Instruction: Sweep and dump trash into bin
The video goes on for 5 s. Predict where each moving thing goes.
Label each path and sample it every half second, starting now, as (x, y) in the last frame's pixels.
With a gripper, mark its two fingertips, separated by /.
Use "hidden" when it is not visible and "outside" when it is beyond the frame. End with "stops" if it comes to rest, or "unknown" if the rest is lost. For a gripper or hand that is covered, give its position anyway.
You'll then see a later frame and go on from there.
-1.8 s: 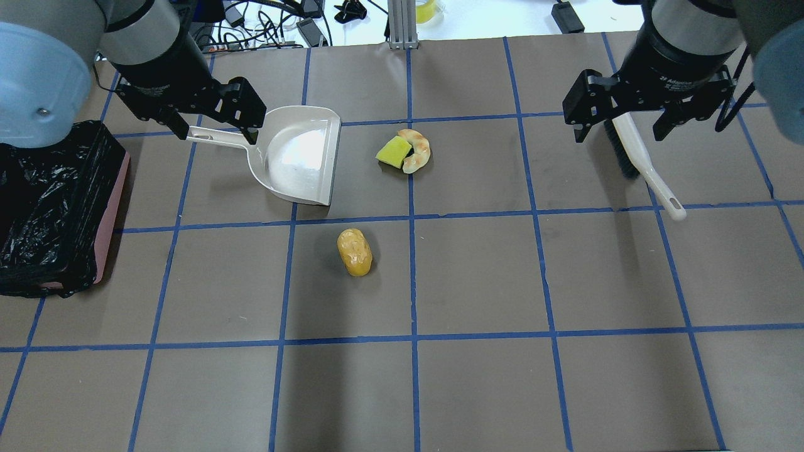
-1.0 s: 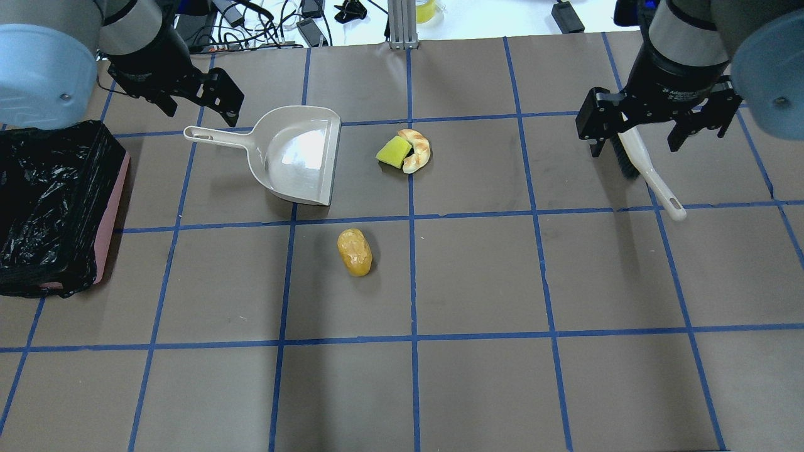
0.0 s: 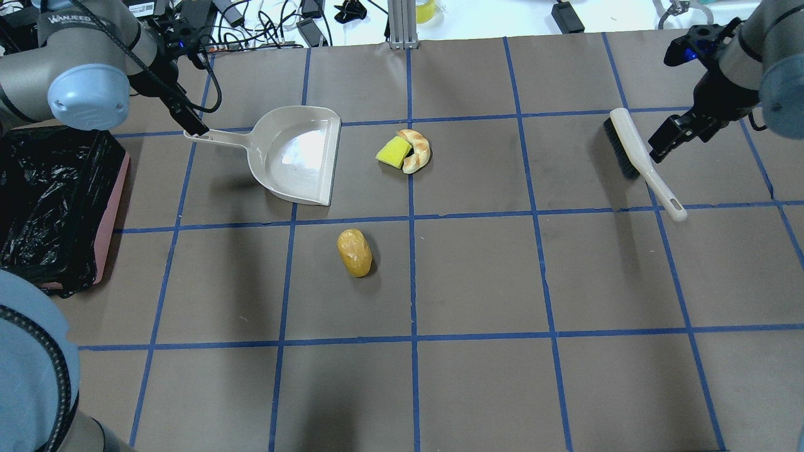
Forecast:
beige dustpan: (288, 153) (288, 153) (288, 153) (288, 153) (291, 152) (297, 147) (298, 145) (301, 147) (304, 149) stops
white hand brush with black bristles: (639, 159) (639, 159) (639, 159) (639, 159) (639, 160) (635, 162) (627, 154) (579, 151) (524, 149) (476, 153) (436, 153)
robot's left gripper: (182, 97)/(204, 131) (198, 93)/(209, 129) (224, 115)/(228, 148) (233, 130)/(237, 162) (251, 137)/(254, 168) (259, 145)/(261, 166) (260, 154)/(261, 157) (264, 155)/(264, 158) (265, 156)/(265, 159) (267, 158)/(267, 161) (268, 162)/(267, 165)
robot's right gripper: (654, 158)/(698, 140) (651, 181)/(691, 164) (650, 187)/(690, 172) (645, 197)/(682, 185) (648, 200)/(675, 191) (654, 203)/(665, 199) (648, 198)/(659, 195) (594, 182)/(606, 180) (524, 190)/(537, 189) (469, 193)/(482, 193) (430, 191)/(442, 192)

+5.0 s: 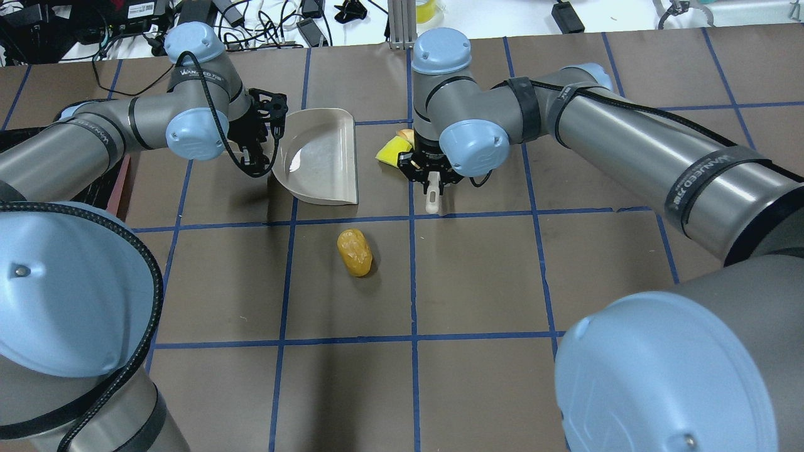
beige dustpan: (308, 154) (308, 154) (308, 155) (303, 157) (285, 170) (276, 192) (277, 216) (278, 228) stops
white hand brush with black bristles: (433, 153) (385, 159) (338, 164) (330, 161) (366, 144) (398, 166) (404, 224) (382, 260) (354, 249) (325, 238) (315, 231)
yellow sponge piece: (393, 152) hidden hidden hidden (290, 158) (290, 172) (291, 195) (291, 206) hidden hidden hidden
curved croissant: (415, 151) hidden hidden hidden (304, 169) (305, 184) (306, 207) (308, 218) hidden hidden hidden
orange-yellow potato: (354, 252) (354, 252) (354, 252) (354, 252) (354, 252) (354, 252) (354, 252) (354, 252) hidden hidden (291, 260)
robot's left gripper: (268, 163)/(267, 166) (268, 163)/(267, 166) (267, 162)/(267, 166) (266, 162)/(265, 165) (242, 170)/(242, 173) (234, 195)/(234, 198) (236, 223)/(235, 227) (236, 235)/(236, 238) stops
robot's right gripper: (427, 192)/(439, 193) (375, 199)/(388, 201) (323, 199)/(336, 203) (313, 196)/(325, 200) (357, 181)/(370, 184) (395, 202)/(410, 204) (406, 263)/(420, 265) (377, 300)/(391, 302) (346, 298)/(360, 301) (298, 278)/(311, 283) (291, 273)/(304, 278)

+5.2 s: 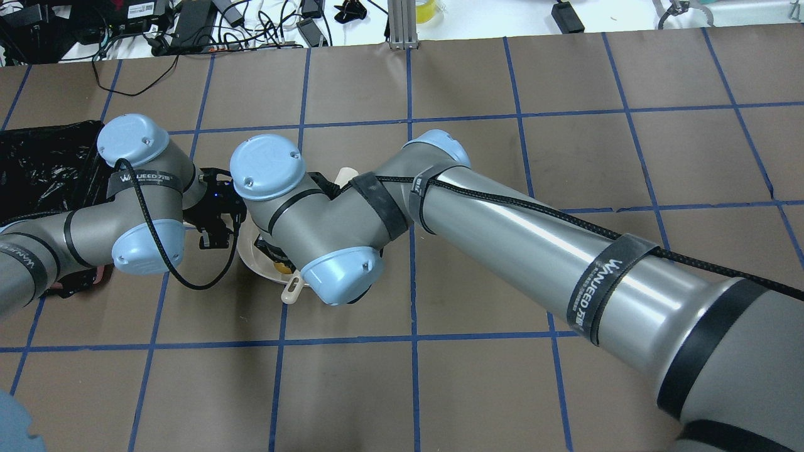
beige dustpan: (274, 230) (261, 221) (238, 188) (214, 152) (145, 112) (63, 131) (17, 159) (1, 191) hidden hidden hidden
white hand brush with black bristles: (319, 230) (352, 215) (432, 170) (518, 122) (598, 101) (633, 113) (648, 128) (645, 138) (638, 146) stops
yellow sponge piece: hidden (276, 196) (249, 165) (218, 130) (145, 94) (49, 117) hidden hidden hidden (27, 217) (30, 220)
curved croissant: hidden (286, 213) (263, 177) (237, 135) (168, 95) (75, 114) hidden hidden (54, 235) (68, 205) (68, 205)
orange-yellow potato: (291, 260) (299, 249) (269, 214) (234, 176) (158, 137) (62, 153) hidden hidden hidden (6, 245) (6, 245)
robot's left gripper: (235, 231)/(235, 235) (227, 229)/(227, 232) (220, 218)/(221, 222) (191, 188)/(191, 191) (121, 150)/(122, 153) (29, 170)/(30, 173) outside outside outside outside outside
robot's right gripper: (299, 271)/(312, 276) (332, 258)/(345, 262) (402, 216)/(417, 218) (513, 163)/(529, 163) (599, 148)/(615, 148) (646, 157)/(661, 157) (657, 170)/(672, 169) (651, 178)/(665, 178) (644, 186)/(658, 185) stops

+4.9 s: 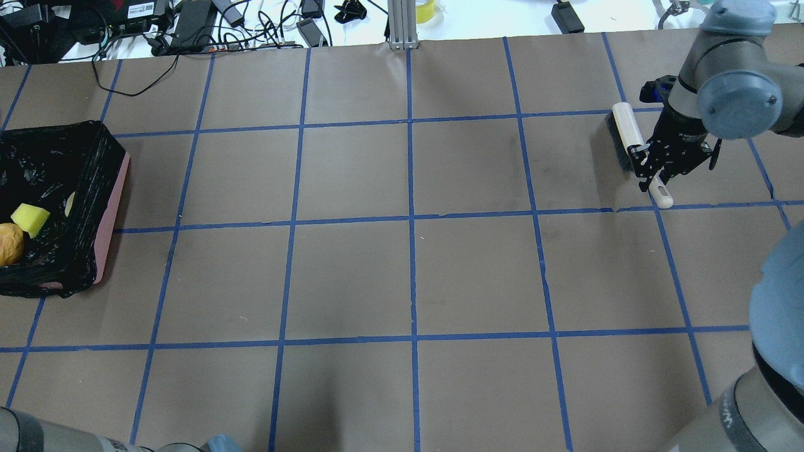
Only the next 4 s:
beige dustpan: hidden (48, 116) (161, 99) (255, 118) (271, 131) (281, 142) (285, 146) stops
robot's left gripper: outside outside (119, 100)/(118, 104) (222, 123)/(221, 126) (241, 133)/(241, 136) (247, 141)/(246, 145) (247, 129)/(243, 149) (251, 119)/(253, 142) (210, 101)/(235, 127)
robot's right gripper: (642, 190)/(656, 189) (640, 189)/(657, 189) (631, 186)/(670, 184) (638, 163)/(688, 161) (630, 120)/(689, 118) (565, 125)/(628, 122) (558, 117)/(624, 116) (562, 123)/(630, 122) (565, 126)/(634, 125)

